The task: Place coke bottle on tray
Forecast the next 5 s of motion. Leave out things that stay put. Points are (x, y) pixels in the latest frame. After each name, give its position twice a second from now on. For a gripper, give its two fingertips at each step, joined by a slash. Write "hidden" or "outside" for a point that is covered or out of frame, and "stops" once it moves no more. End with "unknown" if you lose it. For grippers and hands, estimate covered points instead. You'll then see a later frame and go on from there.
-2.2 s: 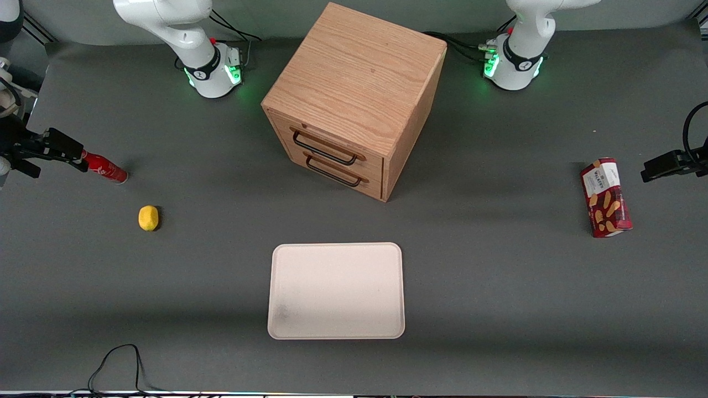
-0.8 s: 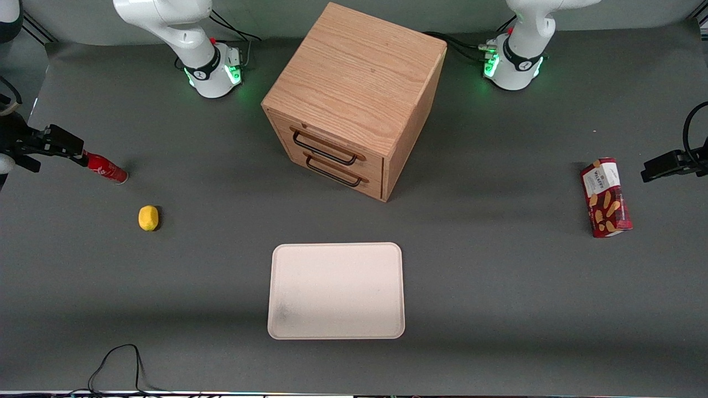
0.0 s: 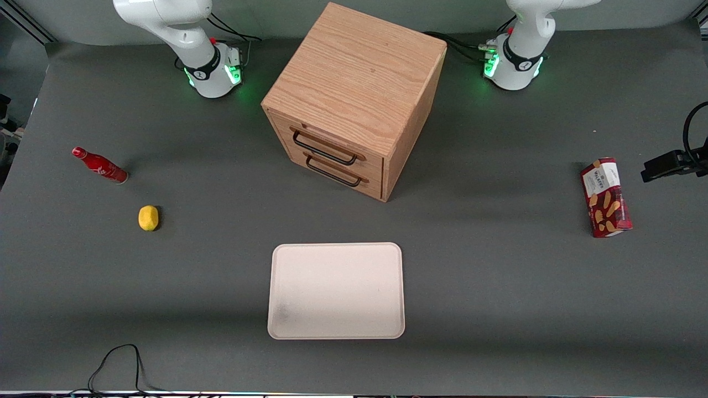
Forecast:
red coke bottle: (103, 166) (103, 166) (103, 166) (103, 166) (103, 166) (103, 166) (103, 166) (103, 166) (104, 165) (106, 165) (77, 162)
gripper: outside/(15, 130) outside/(18, 99) outside/(31, 111) (28, 146)/(63, 139) (55, 153)/(86, 146) (66, 156)/(96, 149) (77, 162)/(105, 153) (76, 162)/(104, 154) (85, 162)/(100, 158) (88, 162)/(97, 159) (59, 162)/(69, 157)

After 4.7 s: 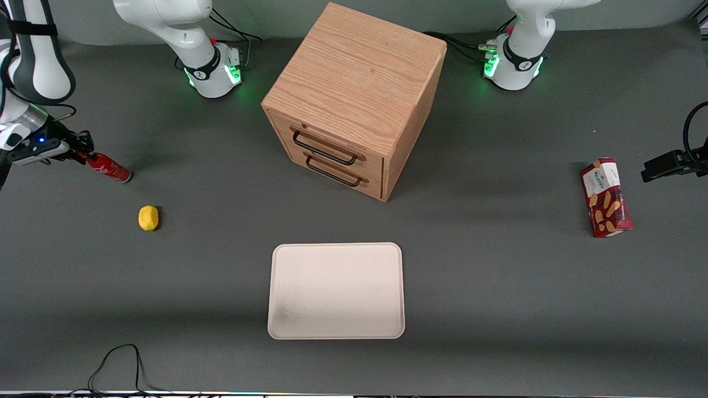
red coke bottle: (105, 165) (63, 160) (21, 145) (85, 173) (149, 201) (214, 228) (242, 255) (267, 280) (276, 296) (280, 305) (282, 306)
gripper: (85, 163)/(95, 159) (37, 158)/(48, 153) outside outside (75, 220)/(90, 212) (192, 228)/(207, 222) (236, 253)/(250, 248) (249, 277)/(262, 272) (259, 295)/(271, 290) (265, 305)/(276, 301) (268, 307)/(283, 302)

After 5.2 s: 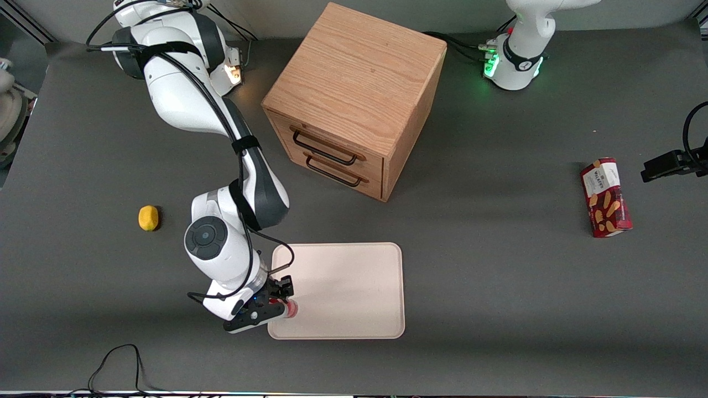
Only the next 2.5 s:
gripper: (264, 308)/(286, 301) (243, 296)/(279, 285) (167, 223)/(209, 216) (77, 159)/(118, 158) (50, 154)/(89, 154) (47, 159)/(88, 159)

